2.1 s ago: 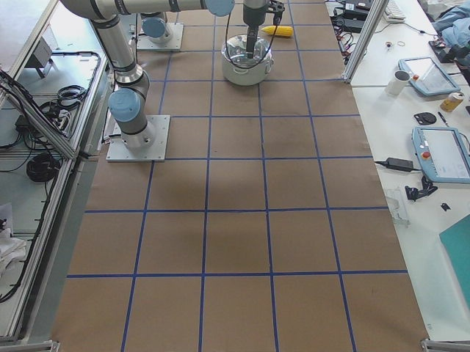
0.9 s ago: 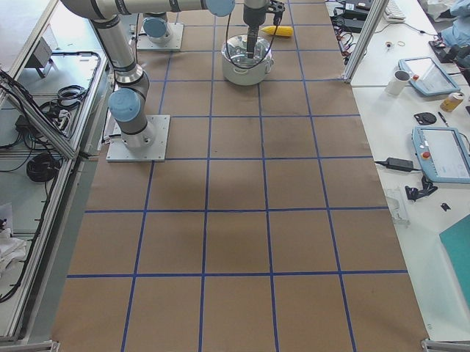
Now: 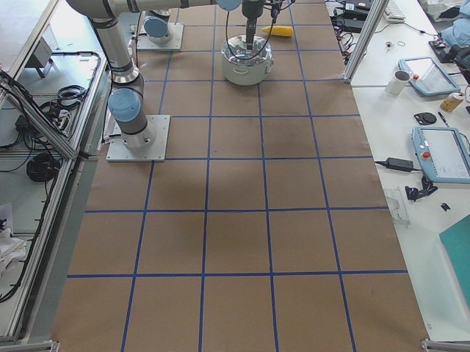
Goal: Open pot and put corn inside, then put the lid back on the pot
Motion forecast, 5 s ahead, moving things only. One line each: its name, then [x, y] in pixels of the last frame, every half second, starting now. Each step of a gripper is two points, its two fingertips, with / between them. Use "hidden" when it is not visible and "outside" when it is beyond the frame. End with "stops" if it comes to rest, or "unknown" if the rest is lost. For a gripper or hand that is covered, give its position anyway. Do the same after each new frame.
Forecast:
glass pot lid: [247, 49] [247, 49] [247, 49] [247, 49] [247, 49] [249, 51] [251, 52] [252, 54] [252, 58] stops
yellow corn cob: [278, 31] [278, 31] [278, 31] [278, 30] [281, 27] hidden hidden hidden hidden [243, 25] [244, 37]
left gripper: [249, 50]/[249, 43] [248, 49]/[248, 42] [247, 48]/[247, 42] [246, 47]/[246, 41] [246, 46]/[246, 42] [250, 47]/[250, 43] [253, 48]/[253, 44] [255, 50]/[255, 46] [254, 53]/[254, 50] stops
right gripper: [274, 23]/[274, 18] [274, 28]/[274, 23] [273, 33]/[273, 28] [274, 35]/[274, 30] [275, 32]/[275, 28] outside outside outside outside [242, 29]/[243, 25] [241, 41]/[242, 37]

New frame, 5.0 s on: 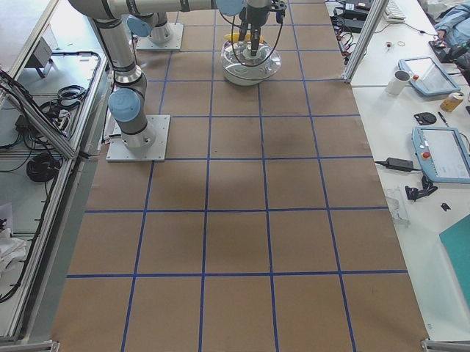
glass pot lid: [251, 59] [251, 59] [250, 59] [250, 59] [250, 57] [249, 53] [248, 50] [246, 46] [246, 45] [246, 47] [247, 48]
yellow corn cob: [244, 37] [245, 44] [246, 50] [246, 55] stops
left gripper: [253, 55]/[253, 51] [253, 55]/[253, 51] [253, 55]/[253, 51] [253, 55]/[253, 51] [252, 53]/[252, 49] [251, 50]/[251, 46] [249, 46]/[249, 43] [247, 43]/[247, 39] stops
right gripper: [241, 41]/[242, 37] [243, 47]/[245, 43] [246, 52]/[247, 48] [248, 39]/[249, 34] [250, 31]/[250, 25] outside outside outside outside outside outside

